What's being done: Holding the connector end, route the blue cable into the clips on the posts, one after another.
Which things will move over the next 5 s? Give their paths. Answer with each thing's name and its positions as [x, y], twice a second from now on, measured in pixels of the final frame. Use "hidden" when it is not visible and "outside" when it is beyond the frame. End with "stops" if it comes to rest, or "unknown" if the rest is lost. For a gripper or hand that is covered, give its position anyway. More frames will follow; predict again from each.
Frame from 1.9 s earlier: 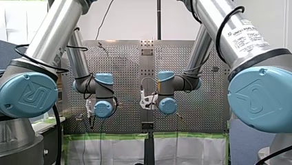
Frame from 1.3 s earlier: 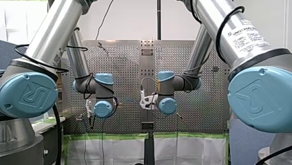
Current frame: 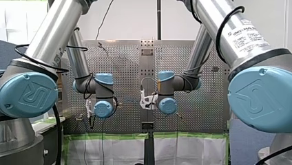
blue cable: [102, 131] [101, 131] [101, 131] [102, 131] [101, 131] [101, 131] [101, 130] [100, 129] [98, 125] [98, 120] [100, 113]
robot's left gripper: [115, 101] [115, 101] [115, 101] [115, 101] [115, 101] [115, 100] [115, 100] [114, 96] [113, 91] [110, 85] [110, 70]
robot's right gripper: [156, 98] [156, 98] [156, 98] [156, 98] [156, 98] [155, 98] [155, 98] [157, 96] [158, 101] [153, 86] [149, 70]

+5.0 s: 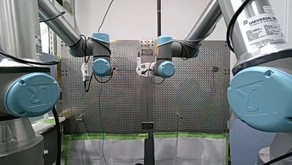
blue cable: [100, 113] [96, 108] [92, 104] [89, 100] [87, 96] [86, 96] [85, 96] [85, 96] [87, 96] stops
robot's left gripper: [110, 70] [107, 62] [102, 58] [98, 55] [93, 43] [93, 43] [92, 44] [92, 44] [92, 46] [93, 45] [94, 49]
robot's right gripper: [149, 70] [144, 62] [138, 62] [131, 53] [129, 41] [125, 46] [122, 45] [123, 45] [124, 45] [125, 45] [127, 47]

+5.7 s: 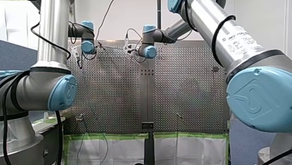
blue cable: [89, 98] [90, 98] [91, 98] [93, 98] [97, 98] stops
robot's left gripper: [94, 49] [94, 48] [90, 52] [91, 57] [90, 58] [92, 51] [94, 42] [96, 43] [96, 42] [97, 42] [105, 41]

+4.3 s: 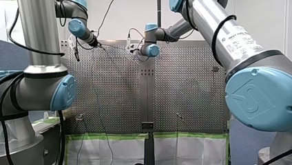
robot's left gripper: [96, 42] [101, 42] [108, 39] [111, 44] [112, 41] [113, 46] [112, 47] [111, 47] [111, 47] [111, 48] [115, 55]
robot's right gripper: [132, 49] [133, 49] [133, 49] [133, 49] [133, 49] [134, 49] [133, 49] [133, 49] [133, 50] [134, 50] [138, 61]

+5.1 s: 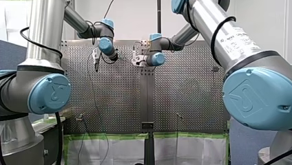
blue cable: [94, 98] [89, 94] [87, 88] [85, 80] [86, 72] [88, 65] [89, 58] [95, 57] [100, 55] [106, 56] [108, 59]
robot's left gripper: [117, 57] [125, 64] [129, 75] [136, 87] [138, 99] [142, 112] [146, 117] [152, 115] [158, 119] [167, 120] [172, 120]
robot's right gripper: [139, 63] [144, 77] [147, 86] [152, 94] [159, 107] [164, 114] [171, 121] [177, 121] [185, 124] [194, 124] [196, 124]

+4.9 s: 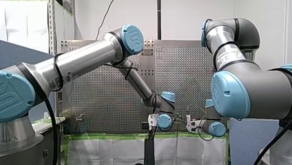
blue cable: [108, 58] [109, 61] [111, 63] [112, 65] [113, 67] stops
robot's left gripper: [172, 118] [175, 116] [176, 123] [176, 123] [176, 120] [176, 119] [177, 124] [174, 122] [175, 118] [172, 115] [169, 114]
robot's right gripper: [196, 124] [198, 123] [198, 121] [200, 119] [200, 118] [202, 121] [203, 121] [203, 122] [201, 118] [200, 115] [200, 115]

